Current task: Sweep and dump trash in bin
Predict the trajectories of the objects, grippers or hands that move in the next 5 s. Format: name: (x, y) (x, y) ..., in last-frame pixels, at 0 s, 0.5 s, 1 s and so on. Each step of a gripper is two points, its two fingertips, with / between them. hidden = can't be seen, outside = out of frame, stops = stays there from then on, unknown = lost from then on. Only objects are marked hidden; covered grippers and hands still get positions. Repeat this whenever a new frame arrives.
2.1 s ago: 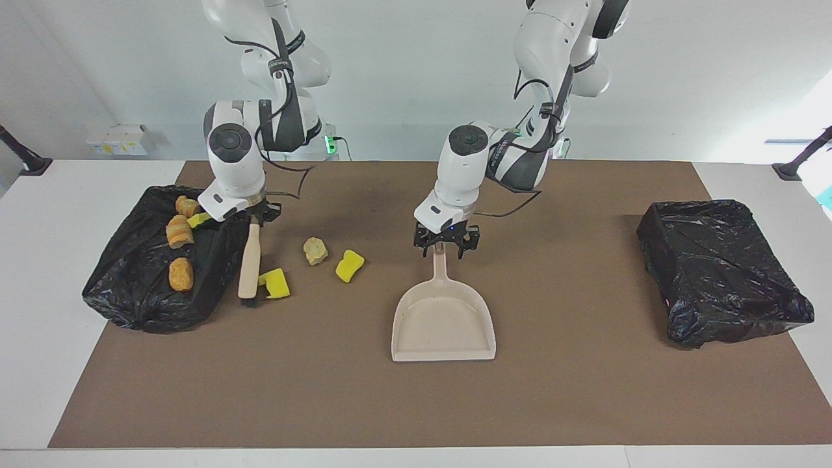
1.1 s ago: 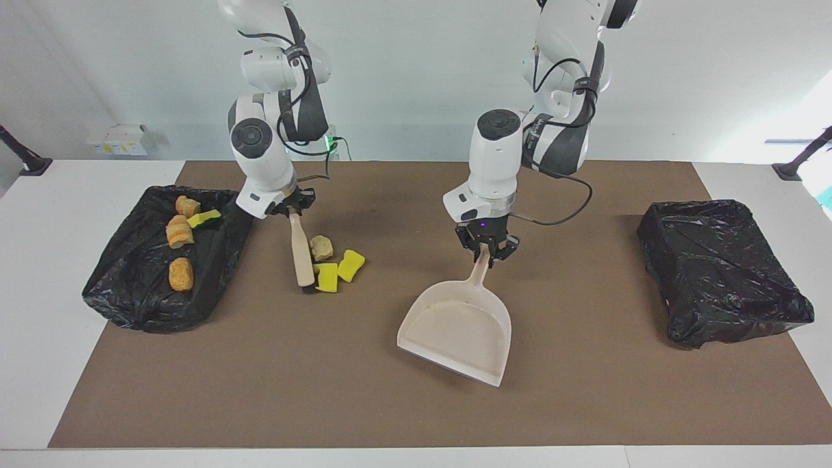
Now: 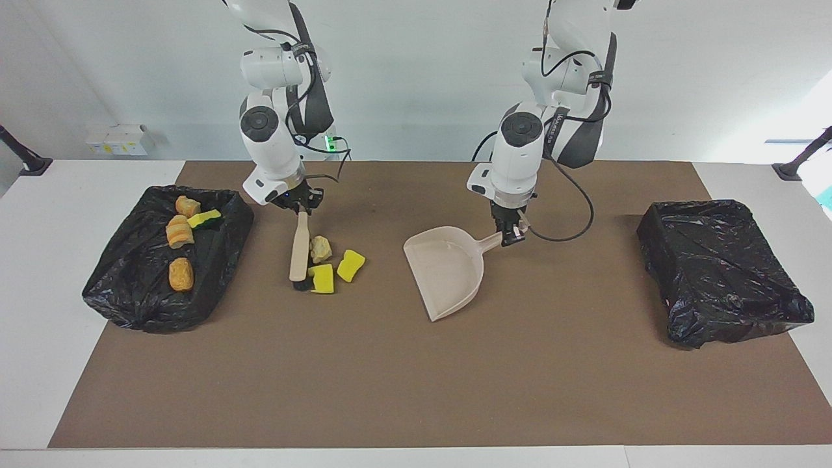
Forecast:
beige hand brush: (300, 250) (317, 254) (366, 253) (405, 247) (388, 246) (365, 246) (382, 238) (421, 218) (430, 212) stops
beige dustpan: (446, 268) (430, 264) (430, 264) (430, 264) (438, 271) (458, 277) (512, 273) (610, 263) (707, 250) (762, 235) (766, 235)
notched yellow sponge piece: (321, 278) (337, 285) (384, 288) (425, 284) (431, 285) (443, 287) (499, 283) (599, 272) (700, 262) (753, 246) (735, 253)
yellow sponge piece: (351, 265) (359, 267) (404, 270) (440, 265) (455, 269) (477, 273) (531, 266) (624, 253) (718, 240) (777, 226) (770, 236)
croissant piece: (320, 248) (338, 253) (382, 252) (418, 244) (422, 253) (431, 263) (481, 259) (572, 251) (665, 244) (715, 232) (700, 240)
robot's left gripper: (500, 236)/(504, 245) (485, 234)/(489, 242) (484, 233)/(489, 242) (484, 233)/(489, 242) (486, 235)/(494, 243) (497, 236)/(505, 244) (546, 220)/(557, 227) (638, 204)/(651, 210) (727, 185)/(741, 190) (803, 167)/(820, 173) (827, 176)/outside
robot's right gripper: (301, 213)/(310, 213) (320, 217)/(330, 217) (360, 218)/(369, 217) (403, 210)/(412, 208) (376, 208)/(386, 207) (355, 208)/(365, 206) (375, 201)/(385, 201) (414, 183)/(423, 182) (421, 184)/(432, 183) (402, 173)/(435, 174) (362, 166)/(400, 164)

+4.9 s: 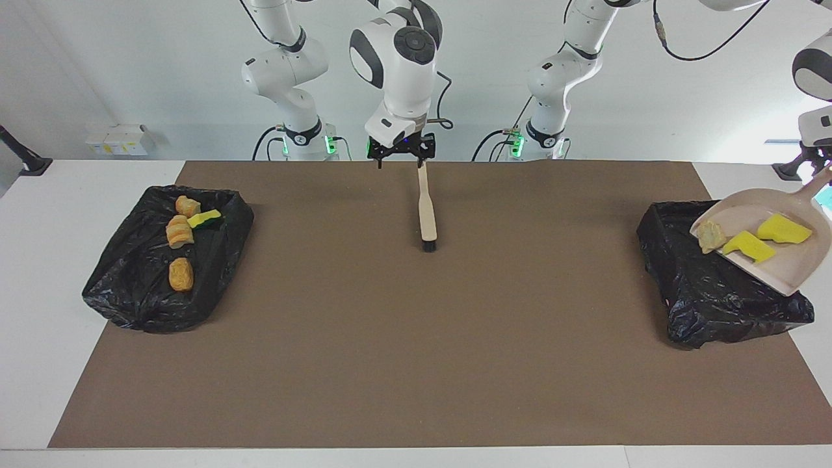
beige dustpan: (764, 235) (772, 234) (784, 234) (785, 236) (668, 267) (578, 295) (562, 298) (467, 302) (416, 321) stops
notched yellow sponge piece: (747, 246) (714, 265) stops
yellow sponge piece: (784, 230) (742, 245) (727, 247) (730, 247) (738, 247) stops
croissant piece: (710, 235) (684, 248) (684, 248) (684, 248) hidden (684, 248) stops
robot's left gripper: (822, 174)/outside outside outside (828, 174)/outside (717, 201)/(733, 208) (594, 227)/(608, 233) (511, 230)/(524, 233) (430, 244)/(442, 245) (410, 262)/(421, 263) (408, 262)/(425, 264) (440, 253)/(478, 252)
robot's right gripper: (378, 166)/(414, 165) (310, 174)/(353, 171) (240, 187)/(286, 182) (190, 186)/(237, 188) (183, 182)/(229, 188) (185, 181)/(231, 185) (198, 182)/(243, 183) stops

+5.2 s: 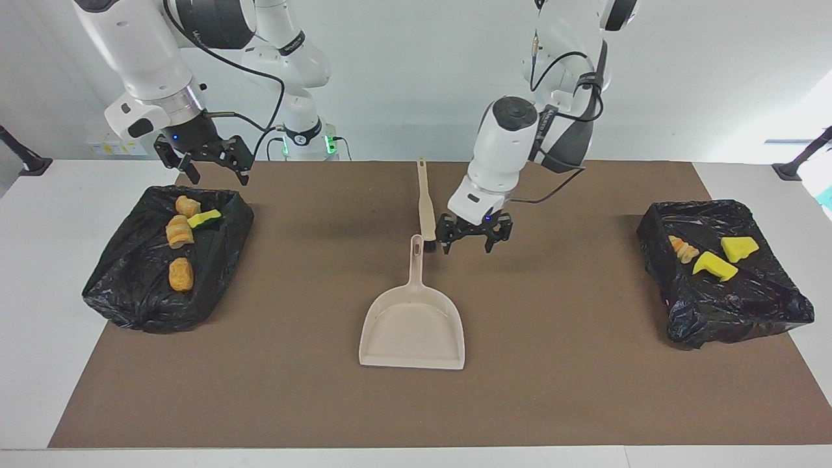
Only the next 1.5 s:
robot's left gripper: (480, 242)/(519, 241) (558, 213)/(599, 215) (614, 188)/(656, 188) (629, 147)/(673, 146)

